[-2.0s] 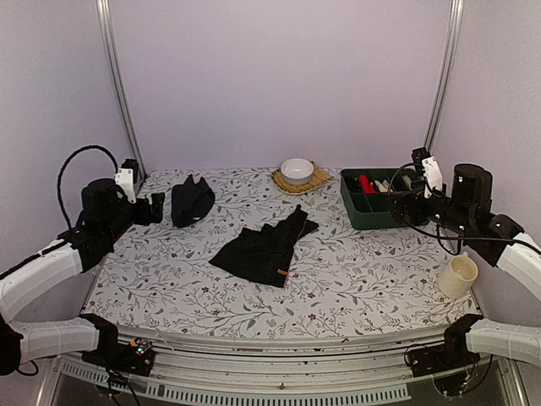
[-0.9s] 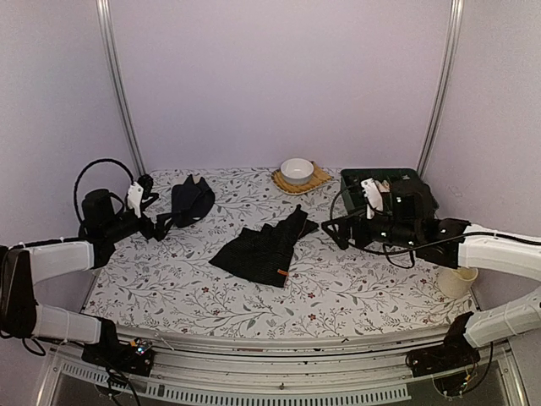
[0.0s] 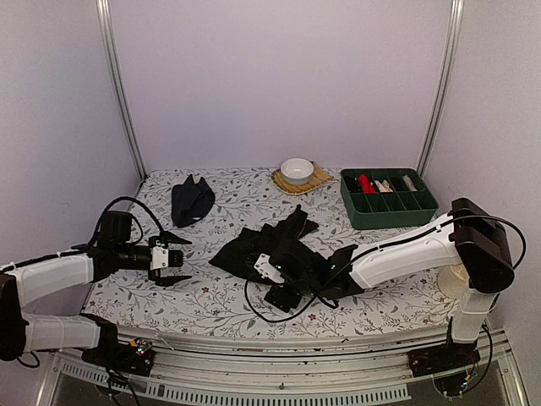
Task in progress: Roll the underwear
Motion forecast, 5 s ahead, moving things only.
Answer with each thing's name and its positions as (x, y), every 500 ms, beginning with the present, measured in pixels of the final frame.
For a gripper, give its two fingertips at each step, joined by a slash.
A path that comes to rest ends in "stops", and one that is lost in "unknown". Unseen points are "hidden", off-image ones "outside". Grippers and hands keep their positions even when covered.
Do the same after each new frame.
black striped underwear: (264, 250) (264, 250) (264, 250) (264, 250) (264, 249) (264, 247) (264, 241) (239, 232) (232, 236) (258, 202) (248, 227)
robot's left gripper: (191, 244)/(191, 277) (201, 255)/(198, 275) (209, 260)/(206, 273) (215, 256)/(213, 266) (216, 263)/(216, 263) (216, 266)/(216, 266) (216, 262)/(216, 262) (204, 194)/(204, 194) (185, 183)/(185, 183) (206, 164)/(206, 164) (199, 178)/(199, 178)
robot's right gripper: (268, 295)/(283, 268) (277, 294)/(287, 272) (279, 296)/(288, 276) (282, 291)/(291, 272) (282, 283)/(285, 275) (279, 289)/(285, 272) (286, 276)/(287, 275) (275, 208)/(275, 207) (272, 191)/(272, 191) (295, 152)/(295, 152) (293, 175)/(293, 175)

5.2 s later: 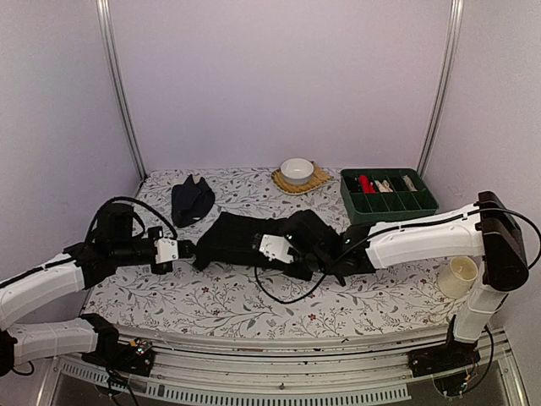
black striped underwear: (241, 242) (238, 269) (238, 269) (238, 269) (238, 269) (238, 269) (238, 269) (238, 269) (238, 262) (240, 255) (241, 258)
robot's left gripper: (194, 247)/(194, 247) (189, 269)/(184, 308) (197, 195)/(204, 216) (211, 203)/(216, 213) (215, 211)/(220, 219) (219, 217)/(224, 224) (218, 216)/(222, 221) (221, 221)/(221, 221) (221, 214)/(221, 214) (218, 198)/(218, 198) (211, 211)/(211, 211)
robot's right gripper: (286, 252)/(286, 251) (280, 304)/(288, 270) (268, 215)/(290, 199) (278, 220)/(299, 213) (275, 228)/(296, 222) (273, 228)/(293, 222) (273, 228)/(289, 223) (275, 228)/(283, 225) (282, 224)/(282, 224) (280, 198)/(280, 198) (267, 232)/(267, 232)

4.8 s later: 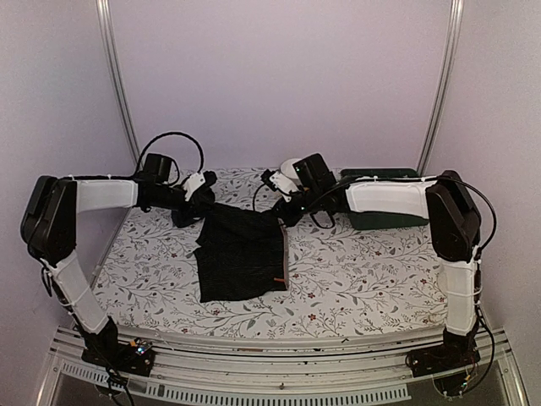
black striped underwear: (241, 254) (241, 262) (240, 269) (240, 272) (239, 276) (239, 281) stops
robot's left gripper: (213, 207)/(213, 207) (208, 221)/(208, 221) (201, 239)/(201, 239) (198, 264)/(198, 264) (198, 280)/(198, 280) (198, 285)/(196, 291) (199, 272)/(191, 296) (204, 245)/(205, 254) (205, 250)/(206, 254) (204, 249)/(204, 249) (198, 228)/(206, 245)
robot's right gripper: (272, 212)/(272, 212) (276, 234)/(276, 233) (271, 250)/(271, 250) (277, 269)/(277, 268) (279, 284)/(279, 284) (276, 293)/(277, 290) (274, 308)/(278, 291) (270, 289)/(271, 286) (273, 302)/(274, 301) (272, 301)/(273, 298) (276, 292)/(279, 284)

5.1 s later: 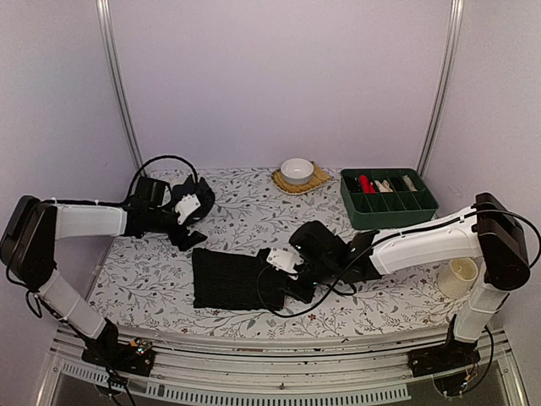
robot's left gripper: (194, 214)/(206, 238) (186, 224)/(195, 259) (187, 254)/(192, 290) (191, 280)/(186, 307) (195, 300)/(188, 318) (200, 300)/(194, 315) (203, 300)/(197, 310) (199, 298)/(196, 304) (199, 302)/(199, 302) (197, 296)/(197, 296) (196, 286)/(196, 286)
robot's right gripper: (277, 292)/(281, 281) (273, 300)/(280, 278) (277, 310)/(281, 286) (275, 324)/(275, 300) (276, 321)/(276, 298) (276, 321)/(276, 298) (278, 320)/(278, 297) (276, 317)/(277, 296) (276, 309)/(276, 308) (277, 300)/(278, 299) (281, 287)/(281, 286)

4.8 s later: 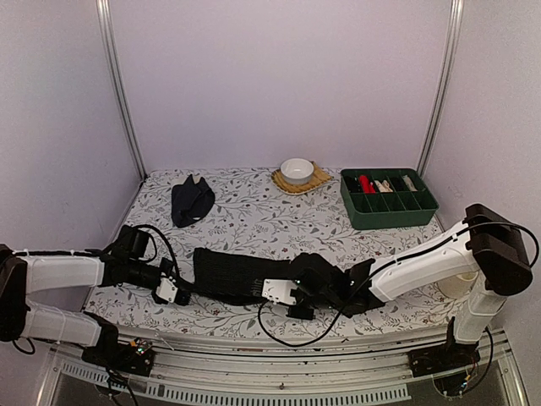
black striped underwear: (238, 277) (235, 269) (234, 266) (233, 263) (233, 261) (233, 258) stops
robot's left gripper: (197, 289)/(197, 289) (198, 276)/(198, 276) (197, 262)/(197, 262) (197, 253)/(197, 253) (199, 248)/(199, 248) (200, 245)/(200, 245) (202, 242)/(201, 246) (198, 224)/(199, 236) (194, 232)/(194, 236) (198, 261)/(198, 261) (197, 256)/(197, 257)
robot's right gripper: (279, 294)/(279, 294) (277, 273)/(278, 272) (271, 257)/(271, 256) (272, 262)/(272, 261) (275, 251)/(276, 249) (274, 246)/(275, 244) (275, 245)/(279, 239) (279, 241)/(287, 228) (270, 243)/(271, 239) (270, 257)/(271, 256) (276, 252)/(277, 251)

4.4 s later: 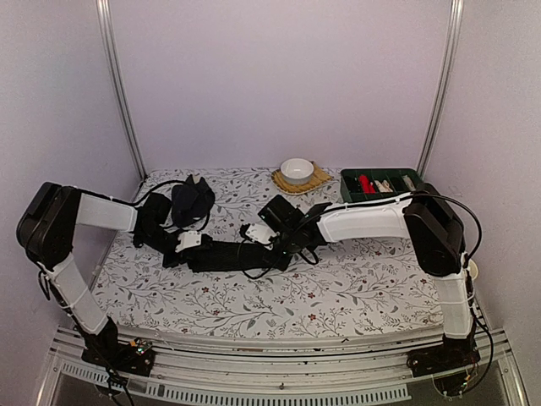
black striped underwear: (233, 255) (234, 255) (234, 255) (235, 255) (235, 255) (235, 255) (235, 255) (235, 255) (245, 252) (258, 248) (258, 248)
robot's left gripper: (198, 261)/(198, 261) (197, 257)/(197, 257) (197, 231)/(197, 249) (209, 235)/(209, 241) (209, 242)/(210, 248) (207, 220)/(211, 246) (179, 213)/(192, 241) (171, 205)/(189, 234) (172, 205)/(189, 233) (178, 212)/(193, 242) (195, 219)/(203, 247)
robot's right gripper: (269, 256)/(270, 255) (275, 253)/(276, 252) (277, 250)/(278, 249) (266, 232)/(267, 231) (274, 246)/(274, 245) (273, 242)/(275, 239) (262, 254)/(274, 237) (270, 260)/(291, 233) (292, 246)/(313, 222) (315, 213)/(336, 192) (303, 253)/(326, 226)

